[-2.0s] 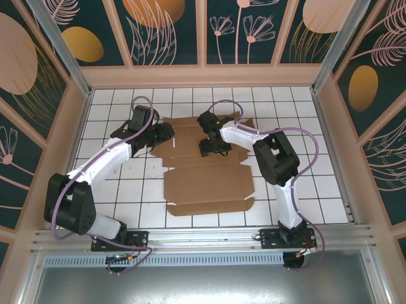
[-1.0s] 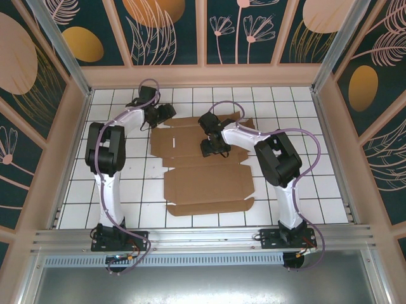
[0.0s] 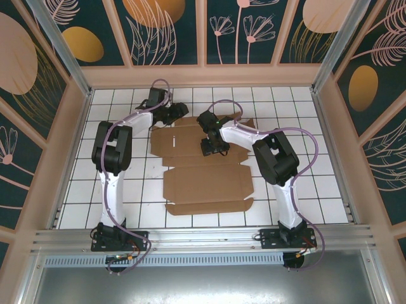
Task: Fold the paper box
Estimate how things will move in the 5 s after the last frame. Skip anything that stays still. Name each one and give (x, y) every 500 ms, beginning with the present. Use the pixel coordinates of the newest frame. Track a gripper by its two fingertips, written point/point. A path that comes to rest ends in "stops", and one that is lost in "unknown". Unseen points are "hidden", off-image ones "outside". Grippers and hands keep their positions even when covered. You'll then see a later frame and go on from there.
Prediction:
robot's left gripper: (178, 117)/(186, 112) (167, 117)/(176, 110) (151, 132)/(160, 127) (156, 140)/(163, 136) (158, 141)/(165, 137) (139, 137)/(150, 131) (147, 145)/(155, 140) (160, 145)/(164, 142) (165, 143)/(165, 143) (168, 141)/(168, 141) (177, 138)/(178, 138)

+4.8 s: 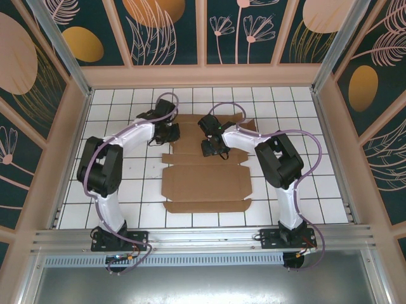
robot's left gripper: (174, 137)/(174, 137) (180, 137)/(180, 137) (180, 134)/(191, 134) (172, 135)/(175, 135) (143, 134)/(155, 130) (156, 137)/(158, 136) (161, 137)/(161, 137) (166, 138)/(171, 138) (153, 127)/(164, 124) (169, 157)/(182, 154) (164, 157)/(180, 154)

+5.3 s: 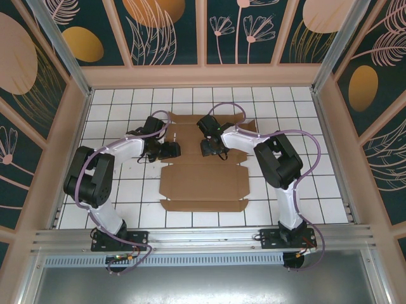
brown cardboard box blank: (206, 161) (206, 161) (206, 161) (205, 162) (205, 164) (206, 165) (207, 163) (218, 160) (222, 160) (221, 160) (213, 161)
robot's left gripper: (162, 157)/(177, 154) (160, 158)/(174, 156) (172, 153)/(184, 150) (183, 157)/(194, 152) (175, 140)/(187, 137) (194, 166)/(194, 166) (195, 176)/(195, 176) (199, 159)/(199, 159) (201, 152)/(201, 152) (193, 159)/(194, 159) (184, 162)/(185, 162)
robot's right gripper: (207, 152)/(219, 150) (207, 152)/(219, 150) (207, 152)/(219, 150) (207, 152)/(219, 150) (209, 158)/(221, 156) (221, 153)/(221, 153) (220, 155)/(220, 155) (233, 160)/(233, 160) (229, 171)/(231, 172) (238, 150)/(252, 154) (248, 152)/(263, 157)

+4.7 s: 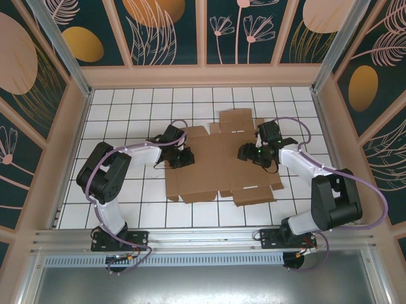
brown cardboard box blank: (221, 160) (207, 161) (206, 161) (207, 161) (207, 161) (207, 161) (208, 161) (208, 160) (213, 158) (215, 152) (206, 143)
robot's left gripper: (191, 162)/(193, 162) (174, 161)/(176, 161) (173, 161)/(173, 161) (174, 161)/(174, 161) (175, 161)/(175, 161) (176, 161)/(176, 161) (178, 160)/(178, 160) (179, 160)/(179, 160) (180, 164)/(180, 164) (198, 174)/(198, 174) (199, 155)/(204, 152)
robot's right gripper: (241, 156)/(254, 161) (252, 151)/(269, 157) (251, 153)/(266, 161) (247, 158)/(261, 165) (243, 161)/(255, 169) (245, 163)/(254, 169) (246, 168)/(252, 172) (248, 167)/(250, 169) (252, 154)/(253, 154) (243, 137)/(244, 136) (238, 126)/(238, 125)

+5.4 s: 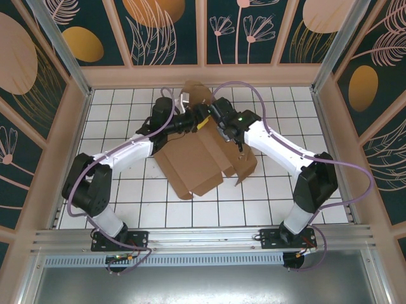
brown cardboard box blank: (204, 143) (201, 141) (200, 141) (198, 142) (199, 145) (202, 148) (202, 155) (200, 160) (197, 162) stops
robot's left gripper: (207, 118)/(213, 111) (204, 108)/(209, 98) (207, 96)/(213, 86) (206, 102)/(213, 92) (209, 99)/(210, 98) (210, 106)/(210, 106) (209, 120)/(209, 120) (208, 121)/(208, 121) (205, 125)/(205, 124) (201, 130)/(204, 126) (207, 135)/(208, 131)
robot's right gripper: (233, 126)/(234, 125) (231, 125)/(232, 125) (232, 126)/(232, 125) (229, 127)/(230, 126) (230, 127)/(230, 127) (222, 131)/(233, 122) (232, 126)/(247, 124) (225, 138)/(235, 138) (215, 147)/(224, 145) stops

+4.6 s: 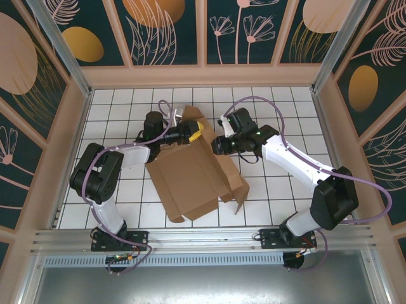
brown cardboard box blank: (197, 164) (197, 164) (197, 164) (197, 163) (198, 154) (198, 149) (196, 157) (193, 162) (193, 163) (195, 164) (193, 167)
robot's left gripper: (201, 132)/(203, 127) (207, 135)/(208, 132) (208, 135)/(209, 132) (209, 132)/(209, 132) (196, 114)/(196, 114) (188, 116)/(188, 116) (183, 126)/(183, 126) (178, 127)/(178, 127) (175, 131)/(175, 131) (178, 131)/(178, 131) (175, 135)/(175, 135)
robot's right gripper: (214, 148)/(222, 146) (215, 148)/(222, 146) (214, 148)/(221, 146) (214, 147)/(224, 144) (226, 130)/(238, 127) (221, 150)/(226, 148) (209, 179)/(209, 179) (216, 187)/(216, 187) (221, 185)/(221, 185) (226, 185)/(229, 184) (234, 136)/(243, 137)

